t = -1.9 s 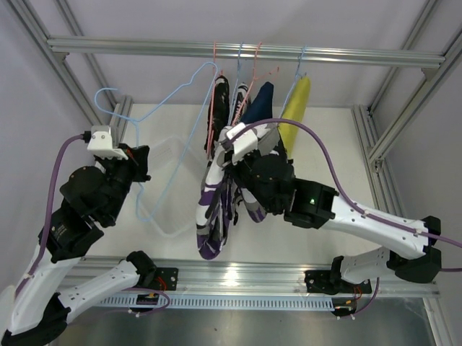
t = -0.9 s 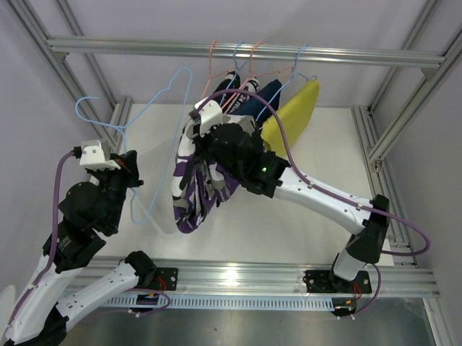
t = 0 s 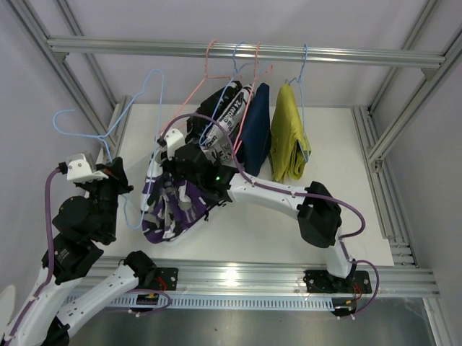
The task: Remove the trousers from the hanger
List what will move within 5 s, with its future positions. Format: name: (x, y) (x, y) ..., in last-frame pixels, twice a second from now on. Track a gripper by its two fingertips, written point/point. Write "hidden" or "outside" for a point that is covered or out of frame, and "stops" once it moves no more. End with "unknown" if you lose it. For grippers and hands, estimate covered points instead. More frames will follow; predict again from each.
purple camouflage trousers: (175, 198) (170, 199) (168, 200) stops
light blue wire hanger: (124, 143) (124, 143) (124, 143) (124, 142) (124, 142) (123, 143) (127, 143) (131, 144) (131, 145) (135, 146) (139, 148)
black and white mottled trousers: (210, 117) (211, 121) (212, 123) (212, 122) (216, 119) (222, 116) (223, 114) (221, 121) (221, 124) stops
pink wire hanger: (195, 93) (196, 93) (197, 93) (198, 94) (201, 94) (205, 94) (208, 95) (210, 97) (212, 99) stops
left gripper: (123, 190)/(130, 189) (124, 190)/(131, 190) (125, 190)/(131, 190) (125, 190)/(131, 189) (125, 190)/(132, 189) (126, 190)/(132, 189) (128, 189)/(134, 188) (131, 188)/(137, 187) (130, 188)/(137, 188) (132, 189)/(138, 189) (135, 189)/(141, 189)
right gripper: (162, 165)/(165, 169) (155, 182)/(157, 186) (154, 194)/(157, 199) (153, 197)/(157, 204) (151, 199)/(156, 205) (150, 202)/(155, 207) (153, 203)/(161, 212) (156, 200)/(167, 215) (166, 185)/(178, 206) (170, 178)/(185, 195) (163, 176)/(181, 187)

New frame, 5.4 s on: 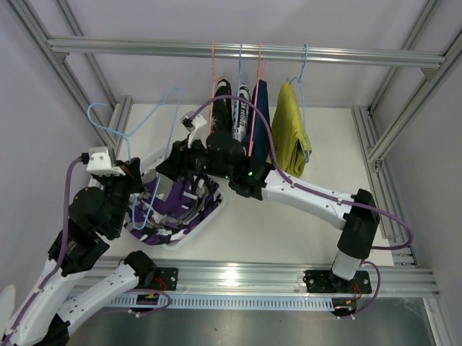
light blue wire hanger: (141, 149) (144, 150) (151, 156) (160, 159) (163, 157) (157, 156) (151, 149) (151, 119) (155, 90) (159, 88) (165, 92)
black and white mottled trousers: (222, 125) (221, 122) (222, 119) (222, 117) (222, 114) (219, 122) (217, 129) stops
left gripper: (136, 190)/(142, 190) (137, 191)/(144, 191) (144, 193)/(150, 195) (152, 194)/(158, 196) (157, 189)/(162, 192) (155, 187)/(160, 188) (153, 178)/(159, 178) (154, 146)/(161, 146) (158, 114)/(164, 114) (161, 110)/(167, 110) (166, 112)/(172, 112)
right gripper: (156, 169)/(175, 180) (153, 172)/(171, 182) (151, 171)/(168, 181) (152, 171)/(166, 180) (155, 169)/(170, 180) (164, 168)/(183, 179) (180, 169)/(200, 182) (210, 175)/(227, 192) (227, 177)/(243, 196) (232, 181)/(247, 199) (237, 184)/(251, 202)

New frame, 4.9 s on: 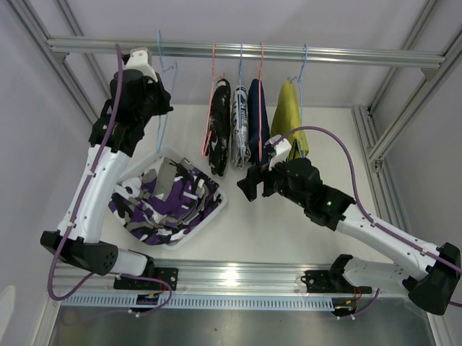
light blue wire hanger: (165, 89) (170, 91) (177, 85) (173, 88) (168, 93) stops
left gripper: (165, 109)/(171, 109) (161, 109)/(171, 118) (151, 98)/(168, 124) (168, 87)/(187, 116) (188, 76)/(209, 107) (206, 81)/(222, 105) (222, 100)/(228, 109) (229, 109)/(231, 112) (231, 111)/(232, 114) (230, 109)/(232, 112) (228, 103)/(229, 106)
right gripper: (238, 183)/(251, 201) (237, 188)/(251, 204) (237, 190)/(251, 206) (237, 192)/(251, 208) (236, 194)/(250, 209) stops

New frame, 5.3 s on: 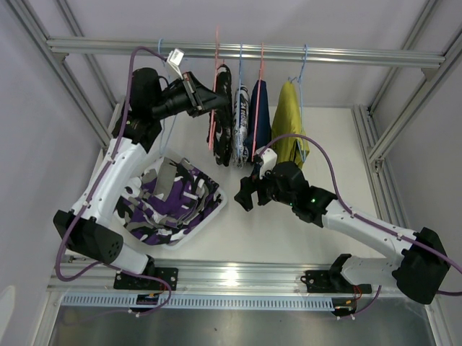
black and white mottled trousers: (222, 115) (216, 120) (212, 135) (210, 170) (208, 194) (208, 194) (202, 201) (200, 204) (202, 203) stops
pink wire hanger: (216, 89) (209, 95) (204, 118) (207, 176) (209, 216) (209, 216) (209, 222) (210, 224) (214, 221) (217, 220) (218, 219)
left gripper: (226, 99)/(227, 102) (216, 103)/(218, 107) (208, 114)/(209, 117) (200, 136)/(201, 139) (195, 152)/(195, 157) (197, 158)/(194, 167) (181, 152)/(193, 170) (175, 151)/(196, 175) (182, 167)/(196, 192) (187, 181)/(194, 209) (187, 189)/(191, 219)
right gripper: (234, 197)/(248, 211) (234, 198)/(248, 212) (233, 200)/(247, 213) (231, 202)/(244, 216) (228, 204)/(240, 219) (223, 207)/(235, 222) (218, 212)/(227, 221) (218, 213)/(224, 219) (221, 210)/(227, 217) (223, 208)/(228, 214) (222, 206)/(227, 213)

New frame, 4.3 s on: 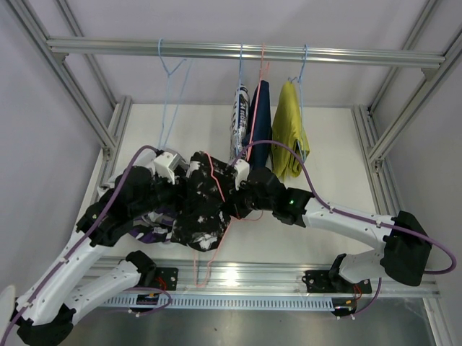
black and white mottled trousers: (203, 202) (203, 202) (203, 201) (201, 199) (200, 195) (199, 193) (200, 198) stops
left gripper: (187, 177)/(195, 203) (187, 186)/(193, 215) (188, 193)/(189, 225) (190, 197)/(191, 217) (192, 200)/(194, 208) (195, 198)/(195, 203) (193, 198)/(194, 208) (186, 191)/(192, 217) (192, 198)/(196, 218) (200, 208)/(200, 215) (198, 210)/(198, 216)
right gripper: (223, 208)/(228, 215) (222, 207)/(227, 213) (222, 205)/(227, 212) (220, 203)/(225, 209) (217, 200)/(222, 207) (214, 199)/(219, 206) (217, 201)/(222, 208) (218, 201)/(223, 208) (219, 202)/(224, 209) (220, 205)/(228, 212) (221, 210)/(235, 218)

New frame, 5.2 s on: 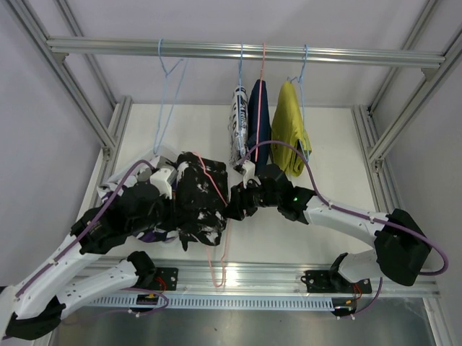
light blue wire hanger: (169, 94) (173, 93) (170, 94) (173, 93) (174, 93) (170, 94) (170, 94) (171, 94) (169, 94) (173, 93) (173, 86)
black and white mottled trousers: (201, 199) (196, 201) (195, 202) (193, 201) (184, 197) (172, 190) (161, 185) (158, 194) (160, 197) (161, 190) (164, 183)
pink wire hanger: (218, 217) (214, 219) (211, 221) (213, 221) (221, 216) (227, 212) (231, 210) (234, 207) stops
left gripper: (196, 211)/(196, 216) (188, 215)/(188, 220) (186, 215)/(186, 220) (184, 212)/(184, 217) (175, 198)/(175, 203) (159, 190)/(160, 195) (145, 189)/(147, 194) (147, 191)/(148, 196) (155, 194)/(157, 199) (166, 196)/(170, 200) (179, 194)/(183, 197)
right gripper: (222, 213)/(237, 219) (223, 214)/(235, 219) (221, 216)/(229, 220) (222, 216)/(226, 219) (230, 214)/(233, 217) (235, 210)/(238, 214) (240, 207)/(242, 211) (245, 205)/(247, 208) stops

